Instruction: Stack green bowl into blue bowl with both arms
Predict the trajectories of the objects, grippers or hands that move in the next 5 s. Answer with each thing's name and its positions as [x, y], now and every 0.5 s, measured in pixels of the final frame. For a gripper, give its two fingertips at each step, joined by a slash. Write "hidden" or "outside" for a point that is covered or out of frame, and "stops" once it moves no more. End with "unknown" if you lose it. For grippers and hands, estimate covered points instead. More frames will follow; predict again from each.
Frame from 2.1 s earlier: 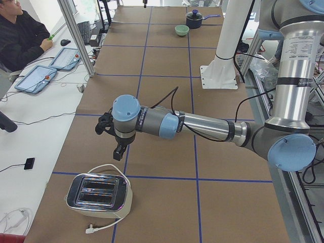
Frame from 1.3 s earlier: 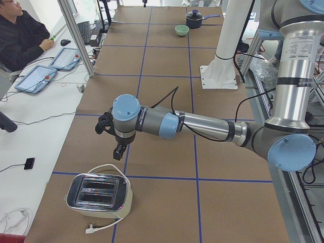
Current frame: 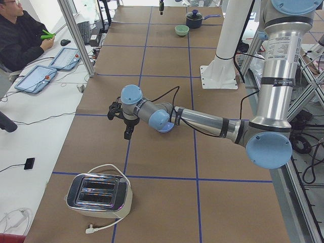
blue bowl: [164, 125] [164, 125] [164, 125] [164, 125] [164, 125] [164, 125] [162, 116] [157, 102] [147, 75] [147, 67] [149, 68]
robot's left gripper: [129, 138]/[134, 123] [135, 133]/[140, 120] [147, 135]/[150, 122] [154, 134]/[157, 122] [157, 134]/[160, 123] [158, 132]/[159, 128] [158, 127]/[159, 127] [154, 108]/[154, 107] [147, 81]/[147, 81] [148, 74]/[148, 74] [148, 75]/[148, 75]
robot's right gripper: [162, 16]/[161, 12] [166, 19]/[165, 16] [170, 21]/[169, 17] [172, 21]/[171, 18] [172, 22]/[171, 18] [172, 22]/[171, 18] [172, 22]/[171, 18] [172, 23]/[171, 19] [174, 24]/[173, 20] [176, 25]/[175, 21] [178, 26]/[176, 23]

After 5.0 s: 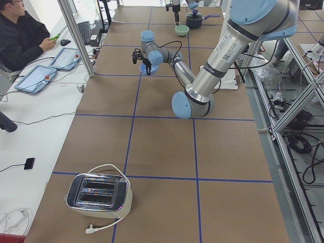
blue bowl: [149, 68] [151, 70] [154, 72] stops
green bowl: [182, 30] [182, 30] [182, 30] [182, 30] [182, 30] [182, 30] [182, 30] [182, 30] [181, 30] [179, 30] [171, 32]
robot's left gripper: [149, 75]/[149, 75] [152, 79]/[152, 78] [154, 79]/[154, 79] [155, 78]/[155, 78] [155, 80]/[155, 74] [150, 79]/[151, 69] [145, 78]/[146, 68] [135, 88]/[138, 77] [132, 104]/[136, 92] [133, 122]/[138, 110] [134, 134]/[140, 121]
robot's right gripper: [178, 26]/[176, 23] [178, 28]/[177, 24] [178, 28]/[177, 24] [179, 28]/[177, 25] [179, 28]/[177, 25] [180, 28]/[178, 25] [180, 29]/[179, 26] [181, 30]/[180, 27] [180, 30]/[180, 29] [179, 30]/[179, 30] [170, 28]/[170, 28]

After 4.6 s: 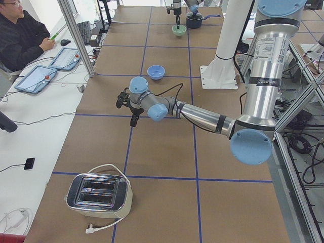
green bowl: [179, 30] [168, 32] [158, 34] [153, 39] [155, 47] [154, 53] [153, 58] [154, 62] [155, 66] [155, 68] [155, 68]
robot's left gripper: [134, 126]/[139, 113] [133, 137]/[139, 123] [128, 150]/[133, 135] [119, 154]/[125, 138] stops
robot's right gripper: [178, 29]/[178, 29] [167, 28]/[167, 28] [155, 30]/[155, 30] [153, 37]/[153, 37] [155, 46]/[155, 46] [155, 52]/[155, 52] [153, 57]/[153, 57] [154, 61]/[154, 61] [156, 64]/[156, 64] stops

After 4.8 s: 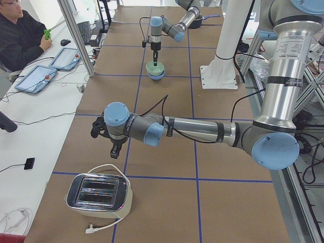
robot's left gripper: [117, 154]/[123, 138] [117, 155]/[123, 138] [117, 155]/[123, 138] [117, 155]/[123, 138] [117, 154]/[123, 138] [117, 154]/[123, 137] [117, 154]/[123, 137] [116, 158]/[123, 141] [114, 160]/[122, 143] [114, 162]/[123, 144] [121, 168]/[129, 150]
robot's right gripper: [155, 67]/[155, 66] [155, 67]/[155, 67] [155, 67]/[155, 67] [155, 67]/[155, 67] [155, 68]/[155, 66] [150, 64]/[151, 60] [136, 47]/[138, 44] [132, 27]/[133, 23] [136, 14]/[137, 10] [144, 10]/[144, 7] [145, 10]/[145, 6]

